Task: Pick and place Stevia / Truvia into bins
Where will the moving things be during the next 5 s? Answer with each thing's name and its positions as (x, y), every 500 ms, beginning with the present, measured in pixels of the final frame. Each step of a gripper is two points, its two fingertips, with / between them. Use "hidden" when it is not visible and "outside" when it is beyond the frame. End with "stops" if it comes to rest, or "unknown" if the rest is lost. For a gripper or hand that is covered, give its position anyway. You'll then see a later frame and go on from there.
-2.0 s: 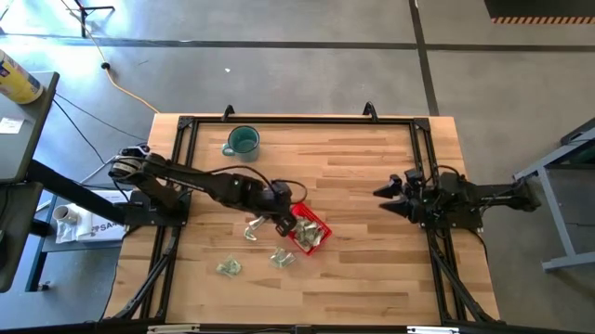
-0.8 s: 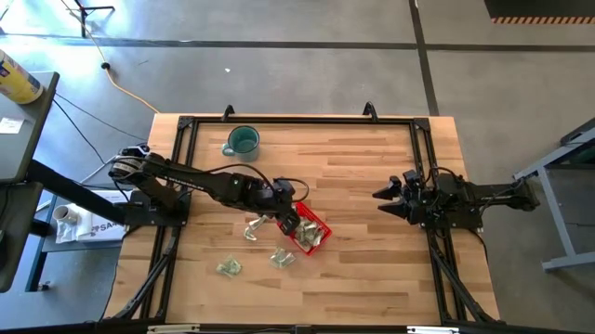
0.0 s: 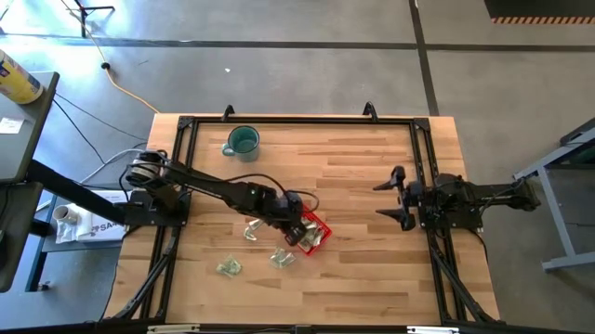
pale green sweetener packet: (258, 222) (258, 222) hidden hidden hidden hidden (306, 222) stops
robot's left gripper: (295, 223)/(295, 224) (297, 221)/(297, 221) (288, 216)/(295, 226) (254, 220)/(261, 228) (254, 218)/(258, 222) (270, 214)/(270, 214) (302, 227)/(305, 231) (247, 224)/(252, 239) (247, 229)/(249, 240) (276, 228)/(276, 229) (301, 224)/(304, 237)

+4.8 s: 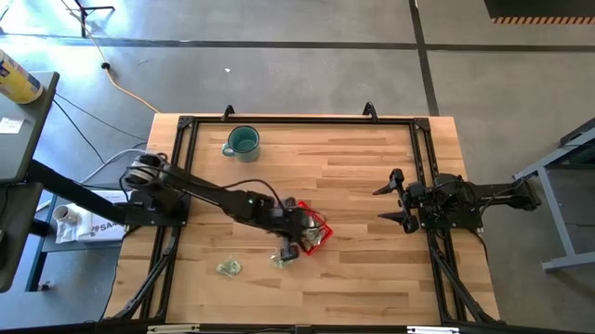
pale green sweetener packet: (279, 256) hidden hidden hidden hidden hidden (305, 228) stops
pale green sweetener packet: (285, 260) hidden hidden hidden (282, 259) (282, 259) (282, 259) hidden hidden (301, 222) (302, 222)
robot's left gripper: (303, 233)/(303, 236) (271, 236)/(277, 255) (271, 250)/(279, 256) (263, 243)/(265, 245) (287, 222)/(287, 222) (285, 232)/(291, 241) (285, 257)/(277, 272) (281, 251)/(277, 258) (256, 241)/(256, 241) (291, 215)/(293, 224) (231, 254)/(227, 269)

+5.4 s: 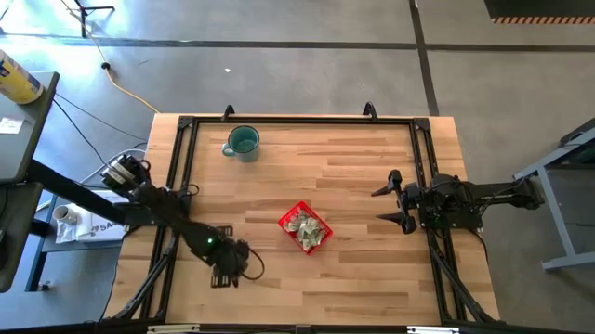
pale green sweetener packet: hidden (232, 263) hidden (308, 224) stops
pale green sweetener packet: hidden (224, 271) (224, 272) (224, 272) (224, 272) (226, 272) hidden hidden (305, 221) stops
robot's left gripper: (230, 255)/(229, 267) (230, 258)/(230, 258) (276, 225)/(276, 225) (290, 211)/(292, 222) (226, 254)/(225, 272) (226, 264)/(227, 279) (229, 247)/(229, 253) (292, 226)/(292, 227) (291, 208)/(293, 223) (239, 219)/(250, 241) (247, 209)/(242, 229)

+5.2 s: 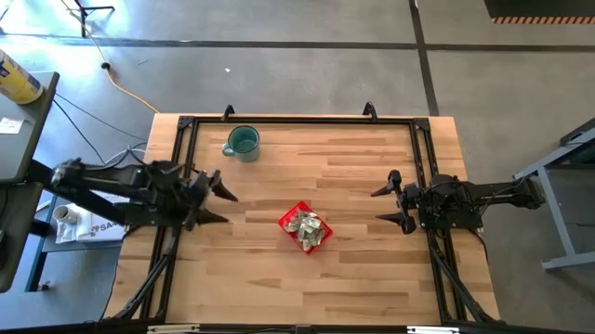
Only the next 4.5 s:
robot's left gripper: (239, 202)/(230, 222) (225, 191)/(216, 210) (230, 183)/(227, 202) stops

